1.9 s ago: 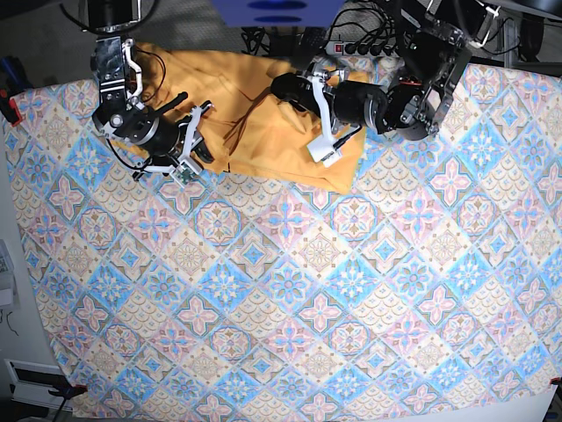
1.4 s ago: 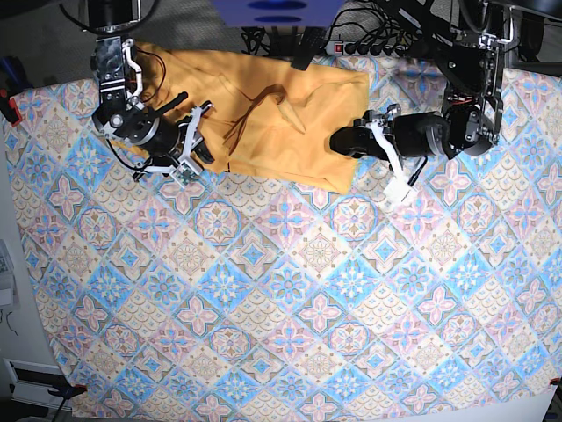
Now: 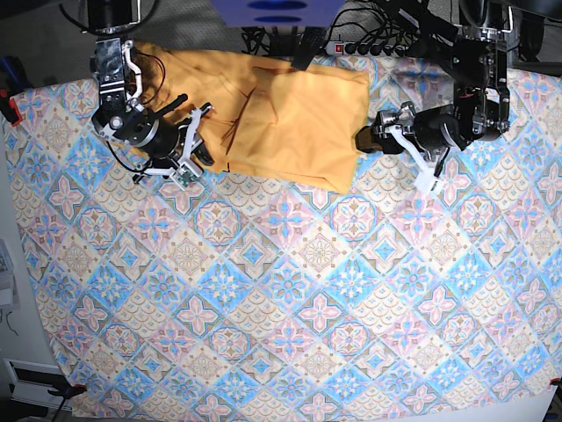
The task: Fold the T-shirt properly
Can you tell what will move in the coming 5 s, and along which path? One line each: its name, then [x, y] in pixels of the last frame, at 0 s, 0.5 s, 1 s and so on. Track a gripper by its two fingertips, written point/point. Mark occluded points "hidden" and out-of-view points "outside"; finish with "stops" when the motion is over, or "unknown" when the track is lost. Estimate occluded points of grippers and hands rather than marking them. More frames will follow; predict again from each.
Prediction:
orange T-shirt: [253, 115] [253, 115] [253, 115] [253, 115] [254, 114] [274, 122] [299, 132] [320, 141] stops
robot's left gripper: [381, 139]/[357, 137] [382, 133]/[356, 134] [367, 130]/[342, 131] [355, 123]/[331, 126] [340, 131]/[338, 131] [392, 148]/[390, 149] [427, 152]/[425, 153] [426, 152]/[424, 153] [425, 152]/[423, 153] [420, 146]/[418, 146] [420, 146]/[418, 147]
robot's right gripper: [202, 155]/[195, 162] [203, 156]/[196, 163] [203, 155]/[196, 162] [203, 155]/[196, 161] [200, 159]/[192, 166] [172, 154]/[164, 160] [194, 132]/[170, 148] [197, 136]/[169, 151] [214, 132]/[188, 144] [217, 142]/[193, 149] [231, 135]/[207, 142]

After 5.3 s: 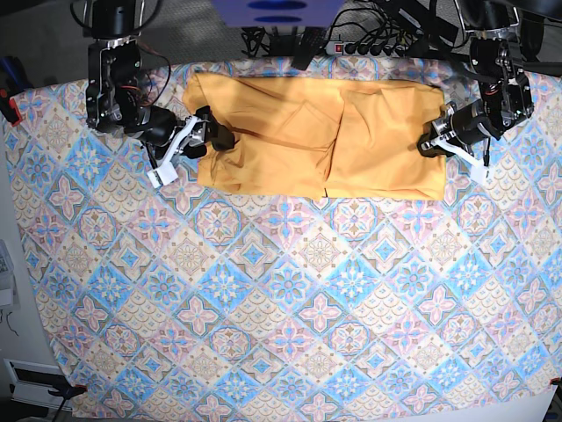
orange T-shirt: [318, 138] [318, 138] [319, 138] [318, 148] [308, 168] [326, 166] [345, 167] [344, 170] [339, 173] stops
robot's left gripper: [423, 146]/[421, 146] [423, 146]/[421, 147] [423, 149]/[422, 150] [423, 149]/[421, 150] [401, 152]/[399, 153] [387, 160]/[386, 160] stops
robot's right gripper: [230, 134]/[206, 141] [243, 132]/[221, 136] [262, 123]/[247, 126] [250, 132]/[248, 133] [237, 186]/[235, 187] [279, 180]/[277, 182] [319, 190]/[317, 192] [345, 165]/[338, 176] [320, 209]/[308, 221] [296, 194]/[284, 203] [314, 190]/[311, 193]

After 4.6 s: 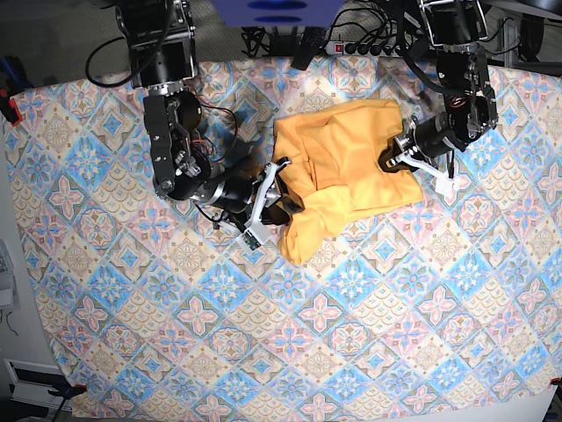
orange T-shirt: [339, 171] [339, 171] [340, 171] [340, 171] [339, 170] [338, 169] [339, 169] [342, 169] [350, 169] [357, 169] [369, 165]
robot's right gripper: [296, 196]/[284, 206] [312, 189]/[311, 190] [370, 169]/[369, 171] [385, 159]/[376, 173] [308, 207]/[295, 218] [267, 192]/[255, 201] [272, 182]/[252, 196] [296, 178]/[279, 195] [301, 193]/[300, 194] [364, 144]/[363, 145] [372, 117]/[372, 119]

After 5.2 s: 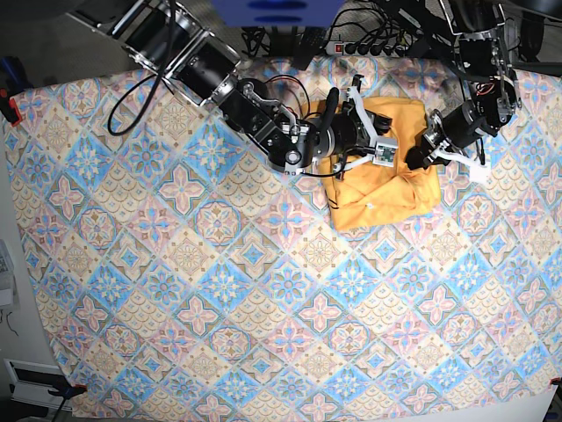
orange T-shirt: [376, 162] [385, 159] [384, 157] [384, 157] [386, 156] [389, 154] [392, 152] stops
robot's left gripper: [409, 159]/[407, 160] [417, 164]/[416, 165] [417, 160]/[412, 166] [439, 154]/[429, 165] [454, 153]/[448, 165] [453, 153]/[447, 165] [454, 154]/[448, 165] [474, 159]/[467, 170] [500, 168]/[483, 172] [460, 156]/[439, 152] [415, 146]/[394, 137]
robot's right gripper: [383, 118]/[382, 119] [383, 101]/[383, 102] [392, 112]/[389, 134] [345, 153]/[334, 173] [313, 162]/[302, 176] [374, 131]/[372, 139] [401, 108]/[400, 116] [412, 116]/[412, 125] [372, 171]/[369, 179] [371, 181]/[368, 189] [379, 196]/[376, 204]

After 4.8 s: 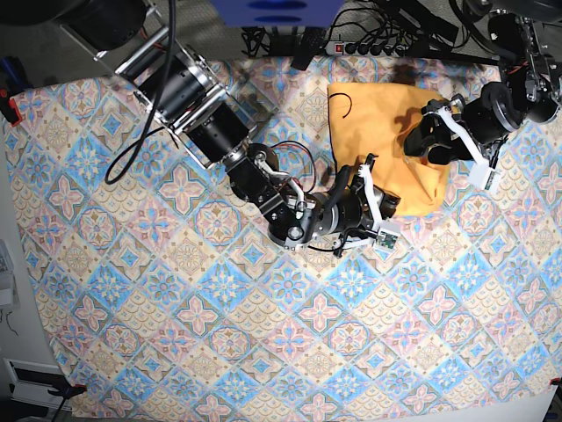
orange T-shirt: [388, 149] [388, 149] [388, 149] [391, 148] [392, 148] [390, 151] [389, 153] [388, 154] [374, 171] [345, 201] [342, 207]
robot's left gripper: [430, 151]/[409, 144] [383, 141]/[362, 129] [433, 152]/[410, 141] [460, 145]/[438, 137] [470, 139]/[447, 135] [491, 136]/[468, 136] [472, 129]/[447, 125] [446, 111]/[423, 103] [436, 139]/[414, 129] [405, 213]/[386, 198] [444, 223]/[420, 209]
robot's right gripper: [385, 191]/[382, 199] [383, 204]/[379, 212] [383, 203]/[380, 211] [388, 197]/[385, 205] [402, 163]/[400, 172] [375, 190]/[371, 196] [349, 203]/[344, 209] [353, 204]/[348, 210] [319, 202]/[315, 207] [289, 233]/[283, 239] [291, 243]/[286, 249]

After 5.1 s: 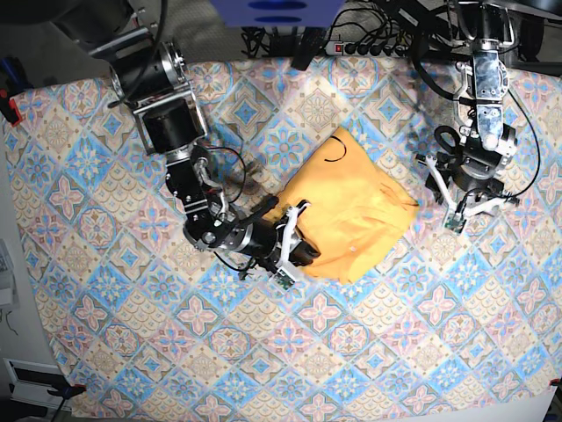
orange T-shirt: [343, 207] [343, 207] [321, 216] [285, 229] [240, 245] [207, 257] [204, 258] [204, 258] [191, 268] [174, 281] [173, 282]
robot's left gripper: [464, 211]/[440, 199] [451, 143]/[426, 137] [443, 148]/[419, 143] [443, 142]/[419, 137] [446, 146]/[421, 141] [445, 148]/[420, 142] [444, 148]/[419, 143] [424, 149]/[413, 147] [425, 152]/[414, 150] [426, 150]/[415, 148] [427, 144]/[416, 142]
robot's right gripper: [305, 246]/[299, 251] [339, 249]/[334, 253] [331, 231]/[326, 236] [278, 244]/[272, 248] [204, 258]/[198, 261] [201, 283]/[194, 286] [248, 234]/[241, 238] [281, 201]/[278, 203] [265, 217]/[262, 218] [218, 242]/[215, 244] [250, 255]/[247, 257]

